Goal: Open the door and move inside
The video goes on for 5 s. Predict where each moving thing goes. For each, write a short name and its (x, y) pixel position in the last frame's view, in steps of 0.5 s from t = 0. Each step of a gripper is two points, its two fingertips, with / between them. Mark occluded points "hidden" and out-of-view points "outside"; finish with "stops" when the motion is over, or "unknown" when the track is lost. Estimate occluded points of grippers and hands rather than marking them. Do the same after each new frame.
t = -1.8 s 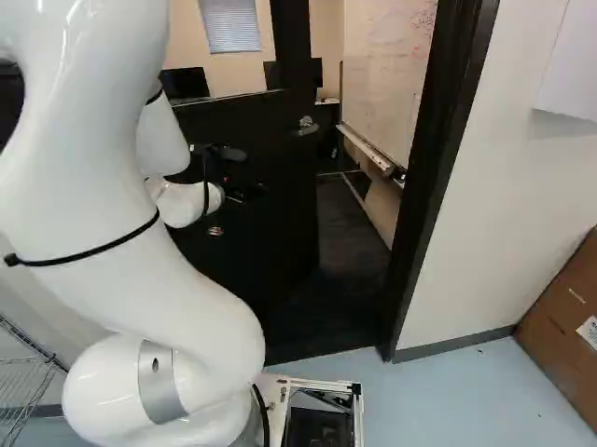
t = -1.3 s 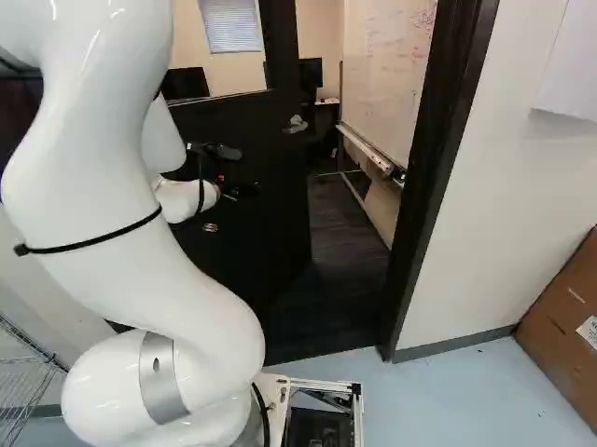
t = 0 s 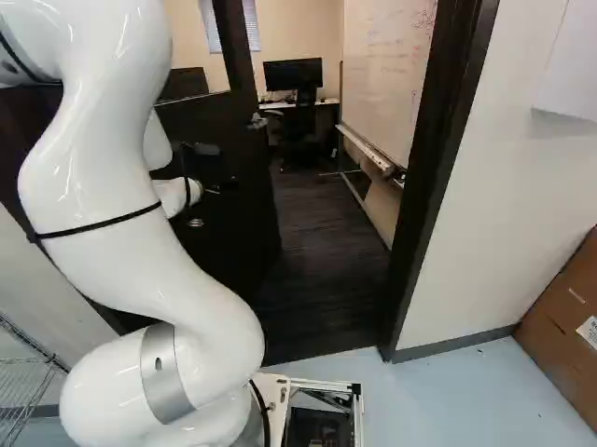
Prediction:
dark wooden door with window: (158, 157) (149, 156) (144, 156) (135, 155) (127, 155) (120, 156) (113, 157) stops
black robot gripper: (233, 178)/(237, 183) (227, 174)/(230, 180) (219, 171)/(223, 177) (209, 168)/(213, 174) (209, 166)/(212, 172) (215, 165)/(218, 171) (221, 165)/(225, 170) (232, 164)/(236, 170) (245, 165)/(249, 171) (260, 171)/(263, 176) (278, 186)/(282, 192)

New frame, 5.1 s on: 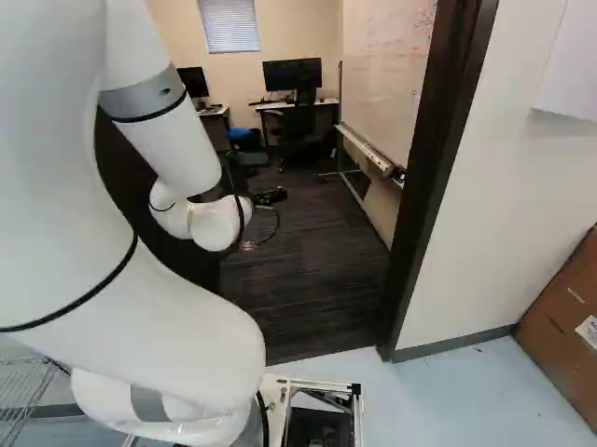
dark wooden door with window: (110, 158) (110, 158) (110, 158) (109, 159) (105, 164) (102, 173) (101, 184) (103, 198) (106, 215) (103, 226) (99, 233)
black robot gripper: (282, 189)/(286, 196) (294, 203)/(298, 210) (298, 209)/(302, 217) stops

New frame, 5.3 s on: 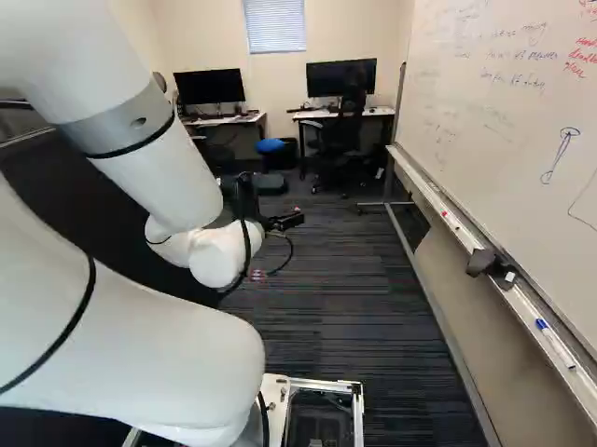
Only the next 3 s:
dark wooden door with window: (97, 237) (92, 246) (87, 257) (79, 272) (68, 313) (60, 348) (53, 382)

